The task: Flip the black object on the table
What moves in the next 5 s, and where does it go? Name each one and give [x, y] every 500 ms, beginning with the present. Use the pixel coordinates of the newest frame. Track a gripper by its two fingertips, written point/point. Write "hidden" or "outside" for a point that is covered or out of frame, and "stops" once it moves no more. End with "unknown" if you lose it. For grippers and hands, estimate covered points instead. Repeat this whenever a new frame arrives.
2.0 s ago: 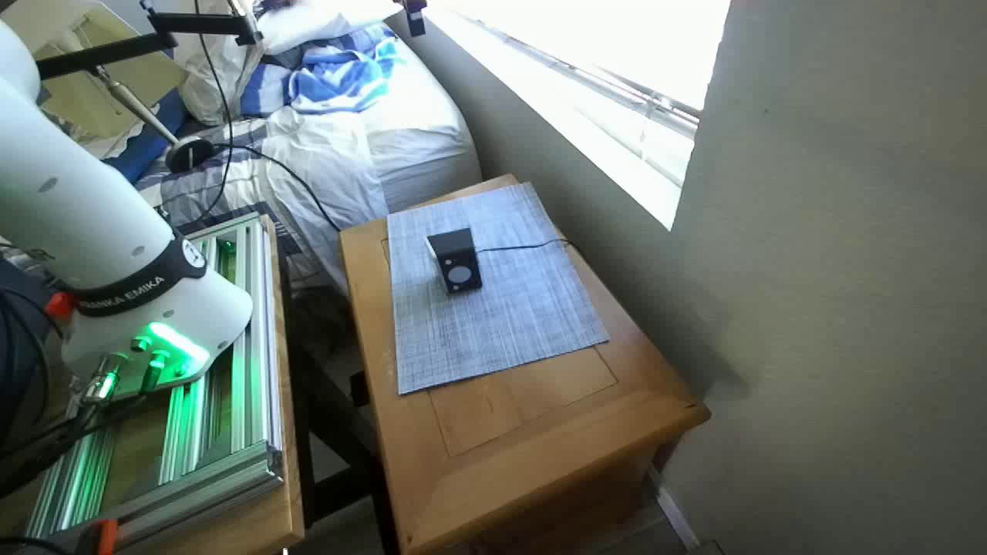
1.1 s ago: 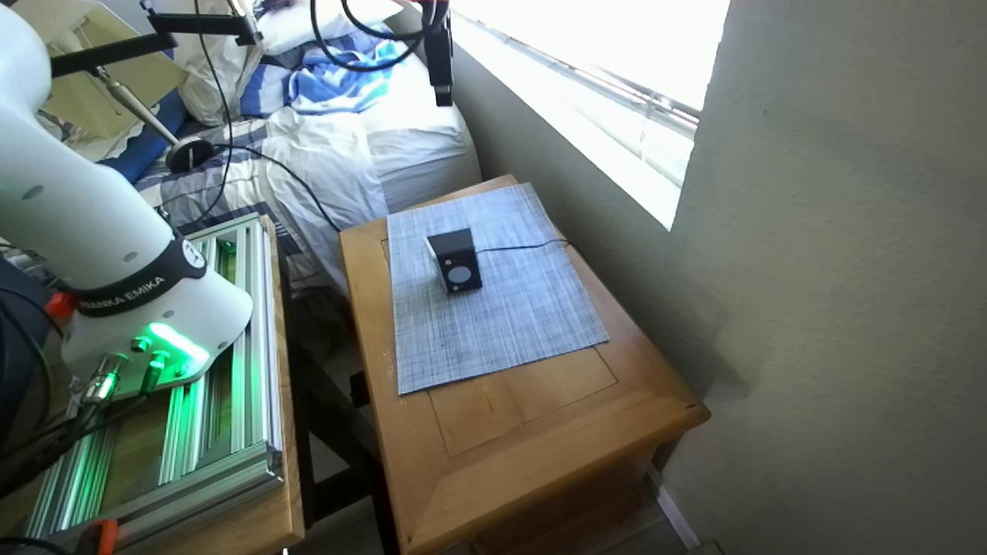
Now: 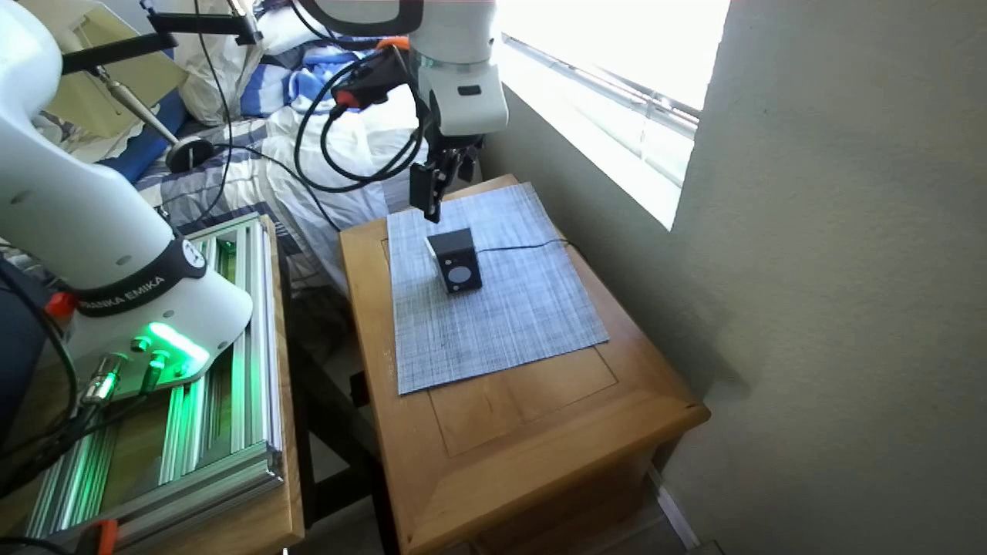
gripper: [433, 219]/[464, 182] [414, 229]/[453, 196] [404, 245]/[452, 219] [406, 256]/[455, 234] [413, 262]/[463, 243] [422, 261]/[471, 243] [424, 264]/[472, 247] [426, 266]/[475, 250] [429, 266]/[477, 251] stops

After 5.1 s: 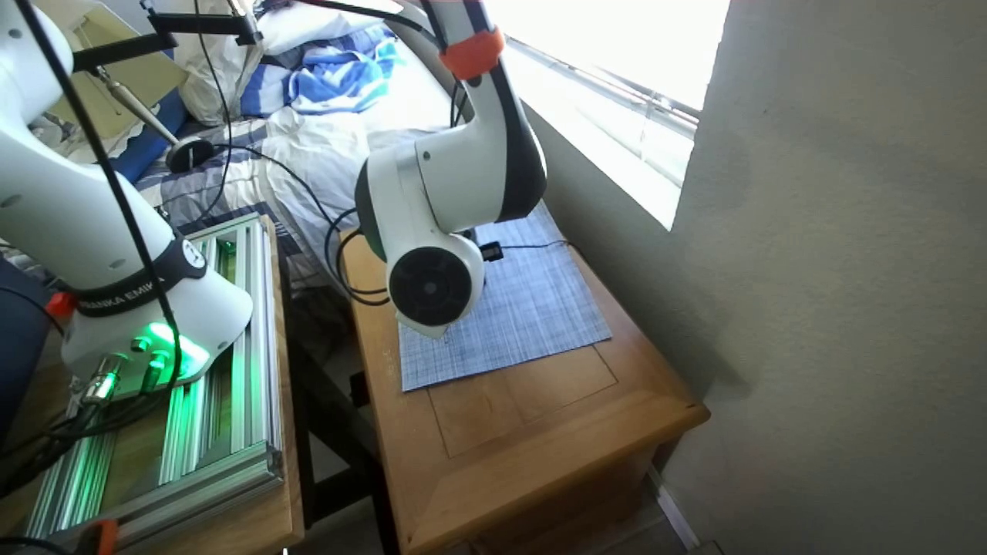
black speaker: hidden hidden [462, 251] [470, 260] [478, 269] [483, 276] [483, 279] [485, 278] [490, 272] stops
gripper: [436, 267]/[475, 255] [442, 257]/[481, 240] [435, 256]/[473, 237] [438, 263]/[478, 247] [458, 268]/[498, 252] [463, 269]/[502, 254] [464, 273]/[502, 259] [467, 268]/[507, 255] [465, 263]/[508, 251] [463, 260]/[512, 247] [469, 245]/[518, 227]

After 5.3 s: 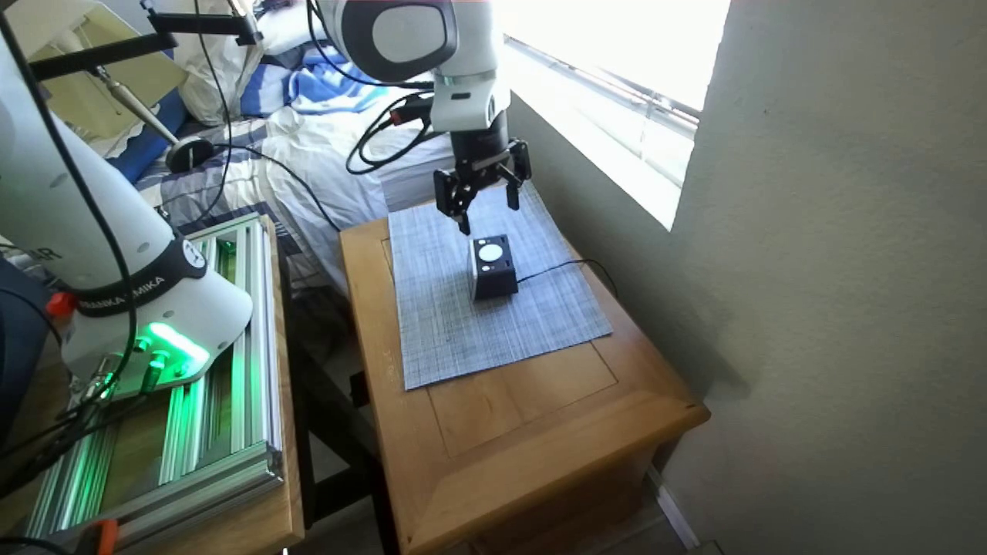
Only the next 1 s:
gripper: [468, 231]/[512, 209] [455, 202]/[487, 175] [437, 181]/[451, 155]

